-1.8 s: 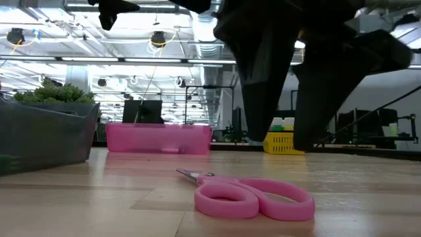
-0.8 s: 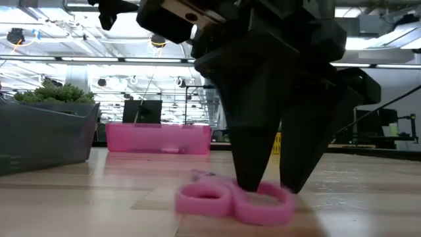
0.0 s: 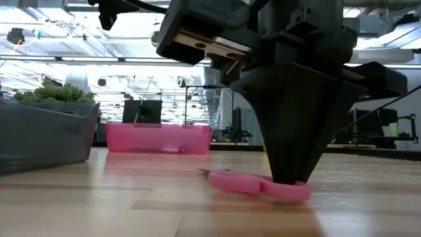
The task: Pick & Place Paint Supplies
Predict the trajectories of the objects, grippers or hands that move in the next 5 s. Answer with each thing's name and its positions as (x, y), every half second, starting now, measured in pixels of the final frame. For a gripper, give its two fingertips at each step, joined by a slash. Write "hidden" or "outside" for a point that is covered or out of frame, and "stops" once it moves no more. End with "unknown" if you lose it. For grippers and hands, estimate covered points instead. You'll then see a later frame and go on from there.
pink scissors: (255, 184) (257, 178) (255, 126) (273, 92) (282, 81) (295, 80) (324, 77) (290, 67) (261, 49) (235, 19) (225, 8)
robot's left gripper: (140, 9)/outside (140, 9)/outside (140, 10)/outside (140, 10)/outside (140, 40)/(139, 31) (145, 36)/(144, 27) (151, 23)/(151, 13) (154, 16)/(153, 3) (158, 15)/(158, 3) (167, 18)/(167, 6) (182, 5)/outside
robot's right gripper: (292, 197)/(294, 197) (289, 187)/(289, 187) (265, 135)/(265, 135) (295, 95)/(295, 95) (301, 87)/(301, 87) (327, 83)/(327, 83) (336, 76)/(336, 76) (301, 68)/(301, 68) (271, 57)/(271, 57) (243, 26)/(243, 26) (235, 19)/(235, 19)

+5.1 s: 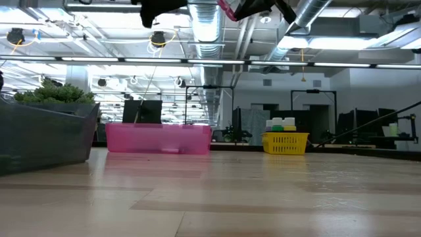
pink scissors: (224, 7) (226, 5) (225, 3) (215, 6) (209, 6) (205, 5) (205, 5) (206, 6) (206, 6) (205, 9) (206, 12)
robot's left gripper: (186, 3)/outside (202, 4)/outside (206, 3)/outside (204, 5)/outside (203, 8)/outside (202, 8)/outside (204, 5)/(206, 2) (205, 4)/(206, 4) (205, 7)/(205, 7) (204, 9)/(204, 9) (202, 17)/(203, 17)
robot's right gripper: (235, 20)/(235, 20) (237, 17)/(237, 17) (235, 14)/(235, 14) (228, 13)/(228, 13) (213, 18)/(213, 18) (214, 14)/(214, 14) (214, 14)/(214, 14) (213, 13)/(214, 15) (211, 12)/(216, 16) (212, 15)/(220, 21) (224, 13)/(232, 18)

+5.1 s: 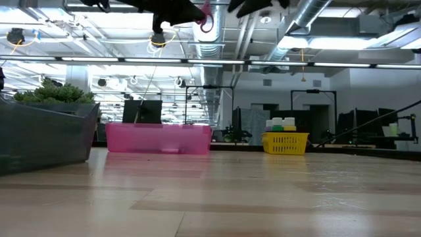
pink scissors: (206, 13) (212, 7) (214, 6) (213, 12) (212, 17) (211, 19) (210, 20) (202, 15) (196, 11) hidden hidden
robot's left gripper: (203, 17)/(204, 16) (210, 10)/(210, 9) (212, 8)/(212, 8) (210, 15)/(210, 15) (208, 22)/(208, 22) (208, 22)/(208, 22) (208, 22)/(208, 22) (203, 20)/(203, 19) (186, 2)/(186, 1) outside outside
robot's right gripper: (228, 12)/(235, 17) (260, 3)/(264, 10) outside outside (325, 41)/(325, 41) (331, 61)/(331, 61) (335, 57)/(335, 57) (334, 64)/(334, 64) stops

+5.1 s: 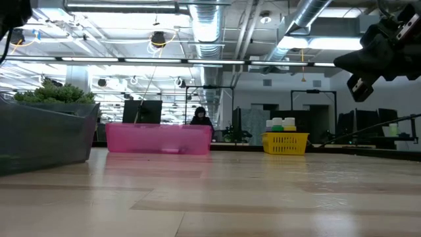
pink scissors: hidden hidden hidden (3, 26) (3, 47) (7, 53) (18, 57) (23, 70) (23, 83) (20, 93) (17, 104)
robot's left gripper: outside outside outside outside outside outside outside (4, 65)/(5, 64) (8, 78)/(9, 77) outside outside

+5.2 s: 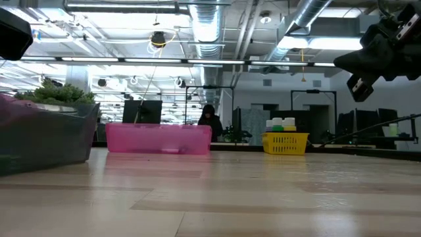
pink scissors: (16, 108) (14, 111) (14, 115) (15, 137) (16, 151) stops
robot's left gripper: outside outside outside outside outside outside outside (49, 37)/(49, 37) (123, 37)/(123, 37) (158, 27)/(158, 27) (142, 18)/(142, 18)

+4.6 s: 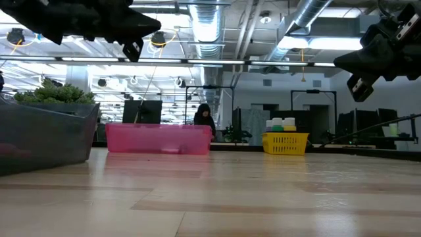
robot's left gripper: (160, 26)/(160, 26) (137, 23)/(137, 23) (119, 34)/(119, 34) (114, 40)/(114, 40) (110, 37)/(110, 37) (97, 43)/(97, 43) (98, 46)/(98, 46) (98, 33)/(98, 33) stops

